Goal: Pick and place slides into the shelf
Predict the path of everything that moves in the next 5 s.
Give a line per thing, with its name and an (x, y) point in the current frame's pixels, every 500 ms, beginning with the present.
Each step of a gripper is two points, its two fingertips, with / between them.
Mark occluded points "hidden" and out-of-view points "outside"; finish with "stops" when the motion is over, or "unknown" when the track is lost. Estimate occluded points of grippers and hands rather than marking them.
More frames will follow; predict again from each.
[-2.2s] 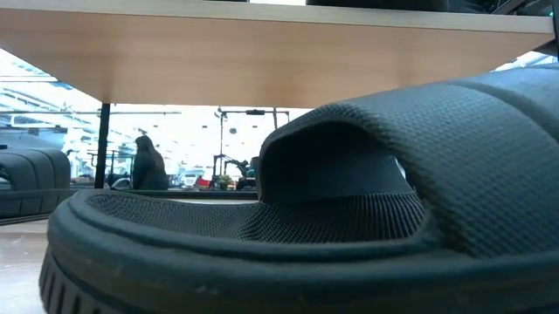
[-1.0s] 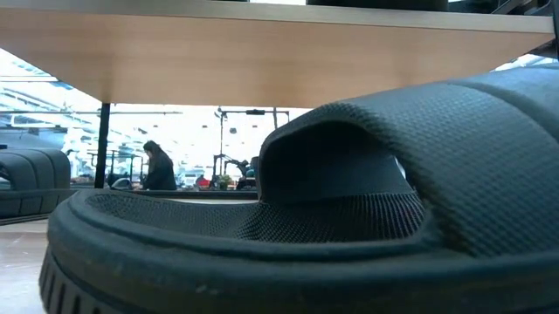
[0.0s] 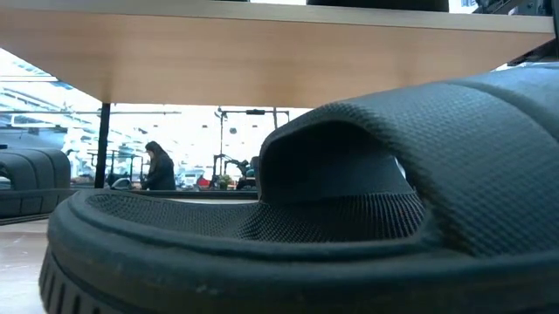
black slide sandal: (336, 209) (336, 209) (336, 209) (350, 211) (384, 215) (383, 180) (376, 94) hidden hidden hidden hidden
left gripper: outside outside outside (275, 125)/(359, 47) (328, 208)/(387, 111) (365, 132)/(403, 55) (349, 31)/(367, 4) outside outside outside outside

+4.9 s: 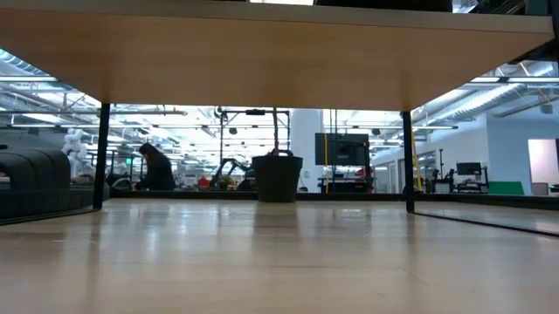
black slide sandal: hidden hidden (440, 89) (397, 95) (307, 93) (315, 98) (322, 103) (325, 108) (325, 111) (348, 220) (349, 226)

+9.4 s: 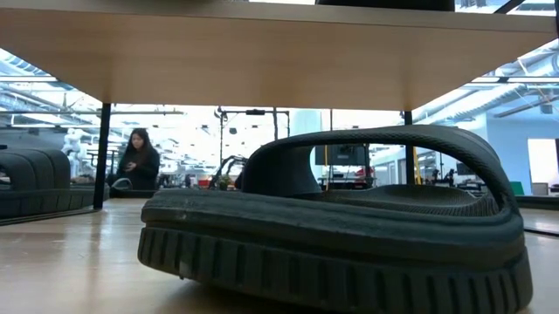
black slide sandal: (349, 227) (349, 227) (349, 227) (349, 227) (349, 227) (370, 227) (363, 216) (391, 212) (415, 208) (426, 206) (426, 206)
right gripper: outside outside outside outside (335, 181)/(342, 169) (407, 193)/(412, 184) (411, 198)/(414, 190) (432, 197)/(435, 189) (434, 162)/(434, 154) (431, 136)/(429, 127) outside

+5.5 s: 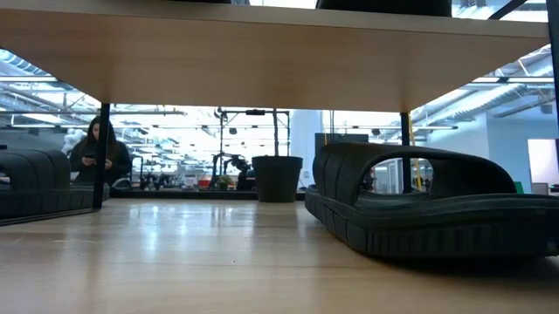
black slide sandal: (426, 206) (423, 205) (414, 201) (410, 201) (406, 200) stops
right gripper: outside (486, 277)/(520, 118) (447, 263)/(498, 113) (479, 213)/(509, 82) (511, 162)/(520, 50) outside outside outside outside outside outside

